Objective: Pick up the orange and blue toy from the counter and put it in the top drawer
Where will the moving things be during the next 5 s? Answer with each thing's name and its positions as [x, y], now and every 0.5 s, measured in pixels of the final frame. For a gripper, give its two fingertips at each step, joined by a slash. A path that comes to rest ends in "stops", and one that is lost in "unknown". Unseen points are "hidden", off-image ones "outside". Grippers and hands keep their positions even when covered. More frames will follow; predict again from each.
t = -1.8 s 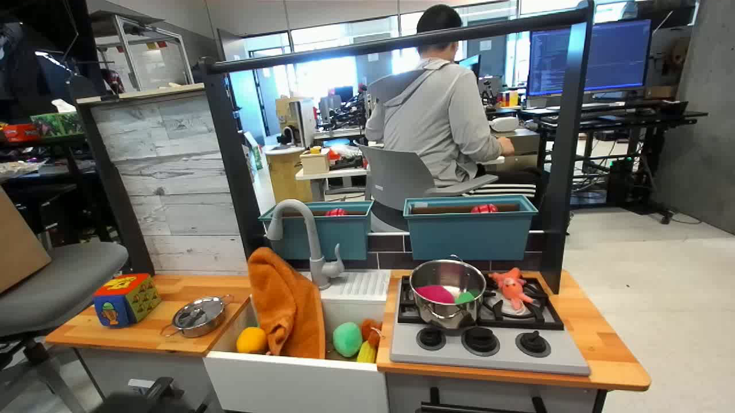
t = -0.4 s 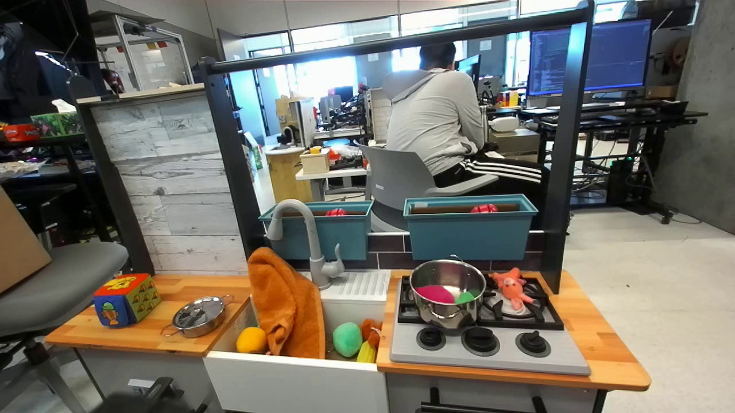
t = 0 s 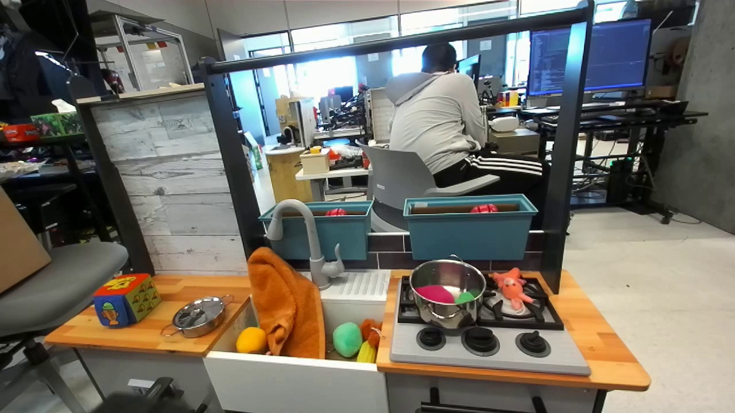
colorful soft toy cube: [126, 299] [126, 299] [126, 299] [126, 299] [126, 299] [126, 299] [130, 298] [142, 294] [152, 290] [143, 288] [106, 284]
gripper: [24, 31]/outside [59, 121]/outside [62, 189]/[7, 188] [82, 248]/[38, 251] [118, 274]/[84, 279] [125, 283]/[94, 287] [131, 285]/[101, 289] [146, 285]/[123, 289] [152, 283]/[145, 284] [143, 287]/[142, 287] [111, 265]/[109, 266]

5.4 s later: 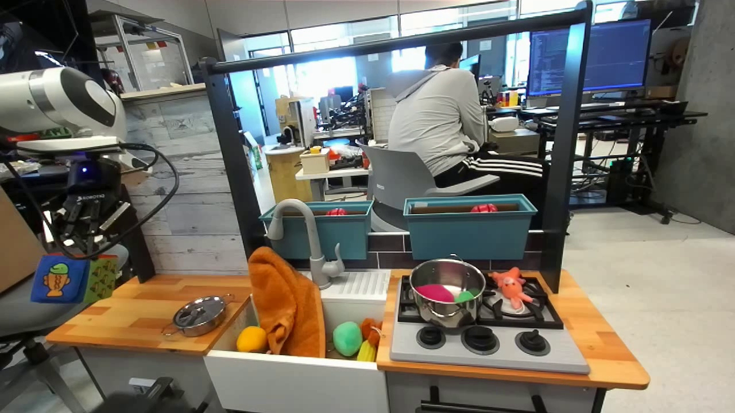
colorful soft toy cube: [73, 279] [45, 298] [87, 322] [64, 307] [40, 288] [29, 264] [34, 241] [63, 231] [92, 221] [123, 218] [155, 218]
gripper: [92, 257]/[89, 258] [64, 271]/[60, 272] [89, 303]/[87, 303] [59, 292]/[58, 291] [33, 272]/[33, 271] [14, 248]/[14, 247] [18, 226]/[19, 225] [43, 217]/[44, 216] [75, 212]/[76, 211] [106, 199]/[107, 198] [139, 202]/[139, 200]

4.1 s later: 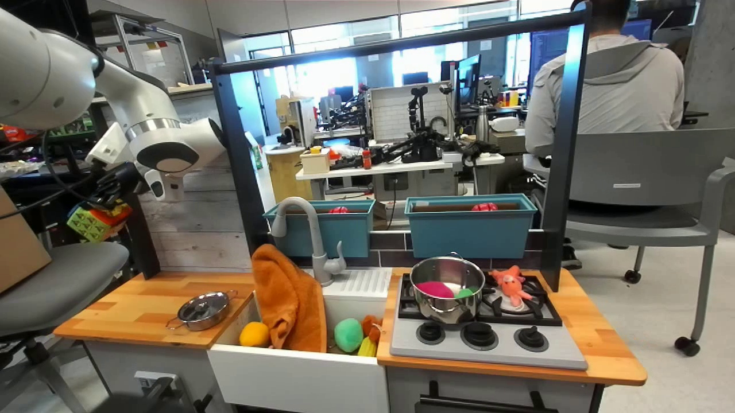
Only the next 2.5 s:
colorful soft toy cube: [100, 218] [132, 218] [163, 218] [193, 218] stops
gripper: [84, 209]/[85, 208] [117, 197]/[117, 196] [150, 204]/[150, 202] [190, 202]/[190, 201] [175, 204]/[174, 203] [178, 207]/[177, 207]

